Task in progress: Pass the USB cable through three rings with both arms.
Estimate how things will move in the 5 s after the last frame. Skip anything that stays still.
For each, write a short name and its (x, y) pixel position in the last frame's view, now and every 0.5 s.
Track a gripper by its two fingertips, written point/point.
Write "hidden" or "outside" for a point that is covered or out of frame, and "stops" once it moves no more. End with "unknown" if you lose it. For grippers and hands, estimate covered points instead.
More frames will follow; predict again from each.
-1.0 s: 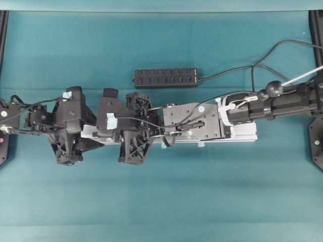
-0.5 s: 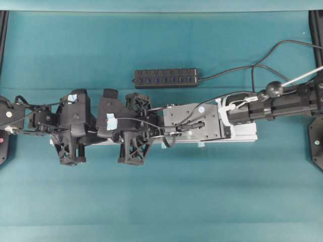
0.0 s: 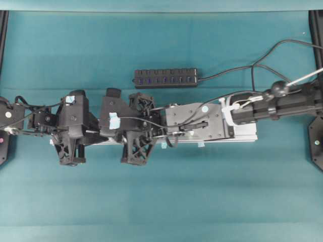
black USB cable: (230, 100) (226, 102) (223, 102) stops
robot's left gripper: (104, 133)/(104, 140) (94, 132)/(94, 139) (87, 133)/(87, 140) stops
robot's right gripper: (117, 134)/(118, 132) (120, 148)/(125, 117) (128, 146)/(131, 114) (139, 136)/(143, 103) (149, 128)/(152, 95) (154, 128)/(157, 95) (155, 128)/(158, 95) (170, 126)/(173, 92) (183, 130)/(184, 94) (173, 131)/(174, 94) (170, 131)/(170, 94)

